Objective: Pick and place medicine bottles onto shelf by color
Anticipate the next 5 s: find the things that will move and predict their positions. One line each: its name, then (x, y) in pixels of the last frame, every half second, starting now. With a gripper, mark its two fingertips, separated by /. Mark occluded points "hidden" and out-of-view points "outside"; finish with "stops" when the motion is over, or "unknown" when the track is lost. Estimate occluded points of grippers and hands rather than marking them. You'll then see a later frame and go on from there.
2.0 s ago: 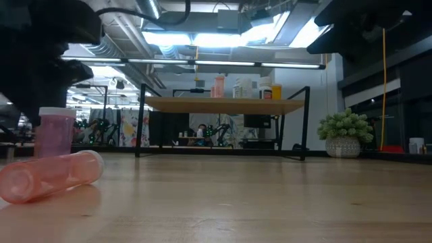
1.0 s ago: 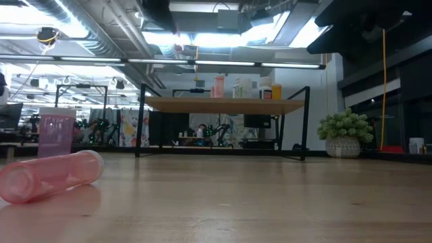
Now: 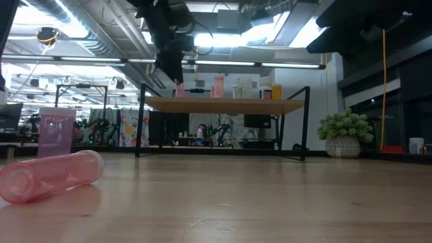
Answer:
robot's left gripper: (177, 84)/(179, 83) (176, 84)/(179, 83) (174, 85)/(177, 84) (177, 79)/(181, 78) (166, 43)/(170, 36) outside outside (9, 37)/outside (3, 85)/outside (21, 86)/outside (35, 91)/outside
robot's right gripper: (318, 26)/(309, 51) (322, 25)/(311, 51) (323, 25)/(312, 51) (330, 32)/(318, 58) (330, 32)/(318, 58) (339, 26)/(324, 56) stops

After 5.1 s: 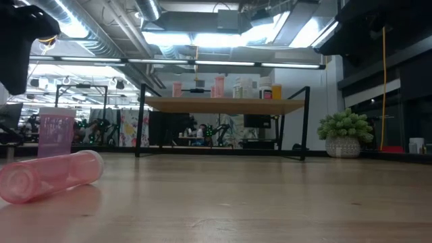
yellow pill bottle: hidden hidden hidden hidden hidden hidden (123, 60) (151, 65) (166, 71) (162, 76) (161, 80)
robot's left gripper: (37, 94)/outside (21, 117)/outside (19, 124)/outside (12, 125)/outside (7, 116)/outside (85, 49)/(80, 47) (133, 57)/(129, 57) (152, 56)/(151, 56) (166, 68)/(167, 68) (163, 71)/(165, 70) (160, 76)/(162, 75)
robot's right gripper: (338, 23)/(322, 53) (340, 24)/(324, 54) (340, 24)/(324, 54) (340, 24)/(324, 54) (340, 24)/(324, 54) (343, 30)/(326, 58) (355, 46)/(336, 71) (359, 53)/(341, 77) (373, 66)/(351, 87) (357, 72)/(339, 90) (362, 73)/(343, 91)

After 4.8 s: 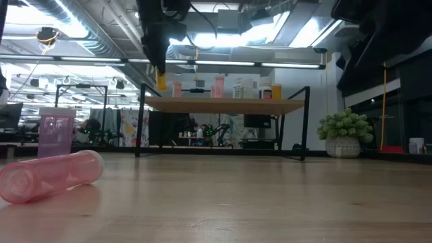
robot's left gripper: (160, 75)/(161, 74) (161, 78)/(163, 77) (159, 79)/(161, 78) (160, 82)/(162, 81) (160, 82)/(163, 81) (160, 82)/(163, 81) (162, 81)/(166, 80) (171, 71)/(174, 71) (170, 16)/(172, 5) outside (87, 2)/outside
robot's right gripper: (358, 72)/(340, 90) (364, 74)/(344, 92) (365, 74)/(344, 92) (365, 74)/(344, 92) (368, 74)/(347, 92) (369, 74)/(347, 92) (373, 73)/(350, 92) (374, 72)/(352, 93) (381, 69)/(357, 92) (356, 70)/(347, 92) (367, 63)/(358, 89)

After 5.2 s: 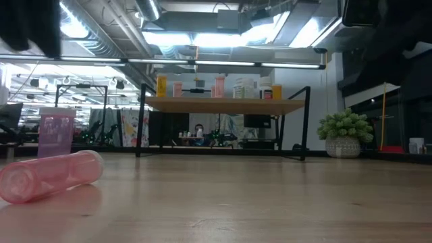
purple pill bottle: (55, 144) (55, 144) (55, 144) (55, 144) (55, 144) (55, 143) (64, 139) (100, 110) (157, 57) (185, 62) (193, 81)
robot's left gripper: (79, 59)/(62, 55) (97, 21)/(88, 20) (110, 35)/(103, 15) (82, 81)/(60, 68) (89, 105)/(72, 99) (88, 123)/(69, 121) (96, 124)/(81, 122) (119, 99)/(115, 97) (173, 44)/(171, 42) (194, 53)/(195, 52) (197, 76)/(198, 75)
robot's right gripper: (366, 63)/(359, 89) (363, 63)/(356, 89) (364, 62)/(357, 88) (363, 63)/(355, 88) (363, 63)/(355, 88) (364, 63)/(356, 88) (365, 64)/(357, 89) (367, 68)/(359, 92) (368, 68)/(358, 92) (370, 71)/(359, 93) (371, 72)/(358, 93)

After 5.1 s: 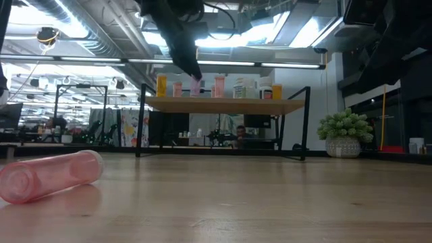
large pink pill bottle: (51, 176) (51, 176) (51, 176) (51, 176) (51, 176) (51, 176) (51, 176) (51, 176) (51, 176) (54, 176) (61, 176)
robot's left gripper: (197, 80)/(198, 79) (199, 81)/(200, 81) (199, 81)/(200, 80) (198, 82)/(200, 81) (200, 80)/(203, 79) (203, 53)/(206, 51) (210, 3)/outside outside (94, 36)/(107, 6) (69, 152)/(102, 144) (71, 166)/(105, 163)
robot's right gripper: (371, 72)/(358, 93) (371, 72)/(358, 93) (371, 72)/(358, 93) (371, 72)/(358, 93) (371, 72)/(359, 93) (381, 71)/(365, 94) (396, 69)/(376, 95) outside/(367, 28) outside outside outside

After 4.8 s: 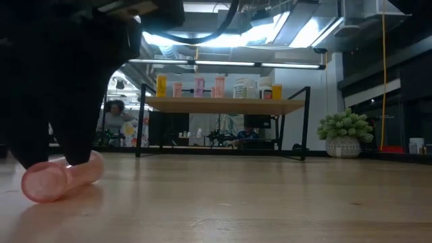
large pink pill bottle: (62, 176) (59, 175) (145, 95) (231, 15) hidden hidden hidden hidden hidden hidden hidden
robot's left gripper: (68, 162)/(101, 158) (66, 184)/(98, 184) (101, 171)/(114, 171) (214, 57)/(223, 50) outside outside outside outside outside outside outside

